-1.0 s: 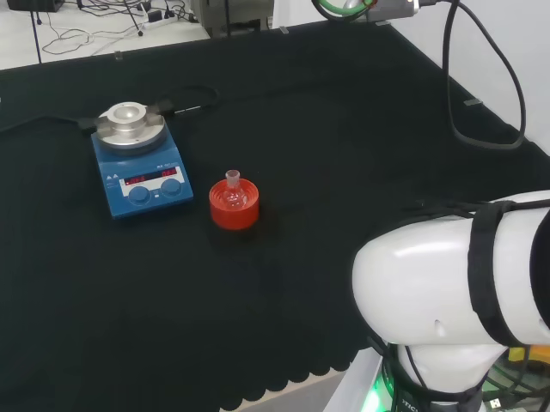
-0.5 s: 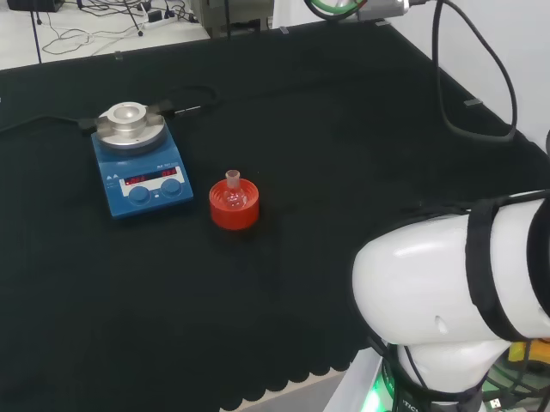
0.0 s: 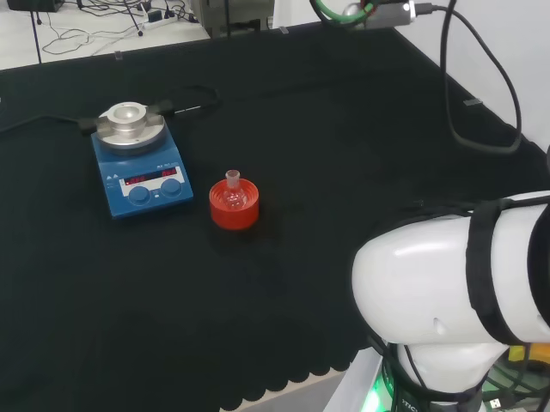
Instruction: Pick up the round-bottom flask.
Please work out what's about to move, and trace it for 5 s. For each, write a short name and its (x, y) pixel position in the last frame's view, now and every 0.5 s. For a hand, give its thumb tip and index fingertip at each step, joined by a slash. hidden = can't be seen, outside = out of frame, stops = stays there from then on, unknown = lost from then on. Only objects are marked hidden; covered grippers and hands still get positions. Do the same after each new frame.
white and black robot hand: outside outside (299, 49)/(315, 19) (289, 104)/(299, 78) (267, 131)/(277, 104) (250, 149)/(259, 123) (238, 162)/(244, 137) (235, 174)/(240, 148) (233, 181)/(236, 156) (230, 184)/(234, 161) (228, 187)/(232, 164)

